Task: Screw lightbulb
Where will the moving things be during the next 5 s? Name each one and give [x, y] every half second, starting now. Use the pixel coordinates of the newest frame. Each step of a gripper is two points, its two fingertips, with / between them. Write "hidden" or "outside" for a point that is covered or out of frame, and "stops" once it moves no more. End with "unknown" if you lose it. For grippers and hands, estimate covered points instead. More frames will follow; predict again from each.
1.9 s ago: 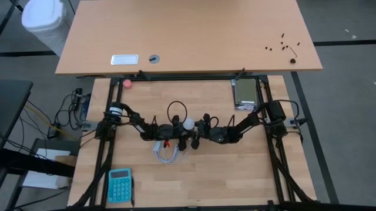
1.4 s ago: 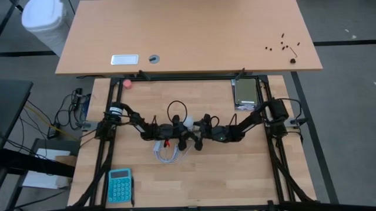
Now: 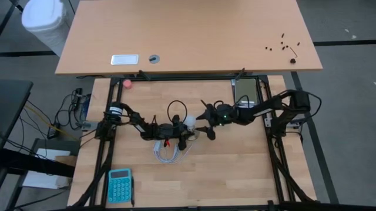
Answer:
robot's right gripper: [196, 129]/[196, 120] [191, 129]/[190, 119] [188, 129]/[187, 119] [188, 130]/[187, 121] [189, 130]/[188, 122] [189, 131]/[189, 122] [189, 130]/[191, 122] [189, 131]/[192, 123] [200, 132]/[201, 123] [203, 125]/[203, 125] [201, 125]/[201, 122]

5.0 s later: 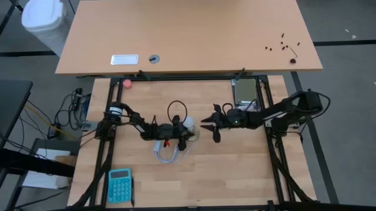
robot's left gripper: [193, 128]/[194, 134] [193, 128]/[195, 135] [192, 127]/[194, 135] [185, 125]/[187, 133] [188, 126]/[189, 134] [190, 123]/[192, 131] [193, 122]/[195, 131] stops
robot's right gripper: [201, 125]/[201, 122] [197, 128]/[198, 119] [198, 127]/[199, 118] [198, 128]/[199, 120] [198, 129]/[199, 120] [198, 130]/[199, 121] [198, 130]/[199, 121] [200, 129]/[201, 120] [199, 125]/[199, 115] [197, 126]/[195, 116] [193, 129]/[188, 120]

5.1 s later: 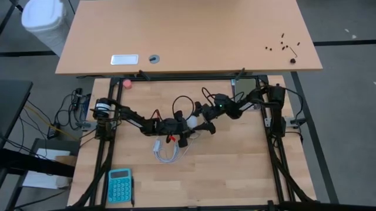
robot's right gripper: [193, 129]/[188, 120] [192, 129]/[187, 120] [190, 130]/[185, 121] [189, 129]/[186, 122] [187, 131]/[185, 124] [185, 130]/[184, 124] [184, 130]/[185, 123] [186, 132]/[185, 124] [187, 133]/[186, 122] [191, 130]/[190, 119] [194, 133]/[192, 122]

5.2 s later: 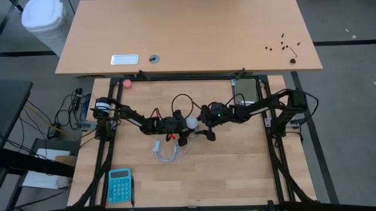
robot's right gripper: [195, 133]/[193, 122] [195, 132]/[194, 121] [195, 135]/[194, 124] [197, 141]/[196, 130] [196, 130]/[197, 119] [194, 136]/[194, 125] [197, 137]/[198, 126] [194, 131]/[195, 120] [197, 144]/[197, 133] [194, 130]/[195, 120] [194, 140]/[194, 129]

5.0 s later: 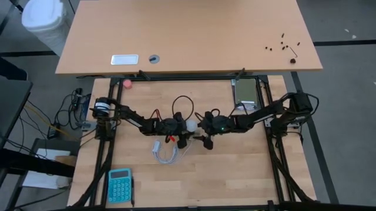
robot's right gripper: [194, 140]/[194, 129] [197, 139]/[198, 129] [194, 131]/[195, 120] [197, 141]/[197, 130] [193, 130]/[194, 120] [193, 130]/[192, 119] [194, 136]/[193, 126] [198, 144]/[197, 133] [194, 131]/[195, 120] [197, 142]/[195, 131] [195, 130]/[196, 119]

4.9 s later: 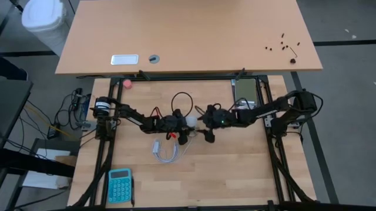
robot's left gripper: [192, 123]/[194, 130] [193, 124]/[194, 131] [192, 123]/[194, 130] [192, 123]/[194, 130] [192, 123]/[194, 130] [193, 124]/[194, 131] [192, 123]/[194, 129] [193, 124]/[194, 131] [193, 125]/[194, 132] [194, 127]/[194, 133] [194, 131]/[194, 138]
robot's right gripper: [196, 131]/[197, 121] [195, 134]/[195, 123] [197, 133]/[198, 123] [195, 136]/[195, 125] [195, 129]/[196, 119] [194, 136]/[194, 126] [197, 138]/[197, 128] [192, 132]/[191, 121] [193, 130]/[190, 121] [194, 135]/[189, 125] [196, 137]/[189, 127]

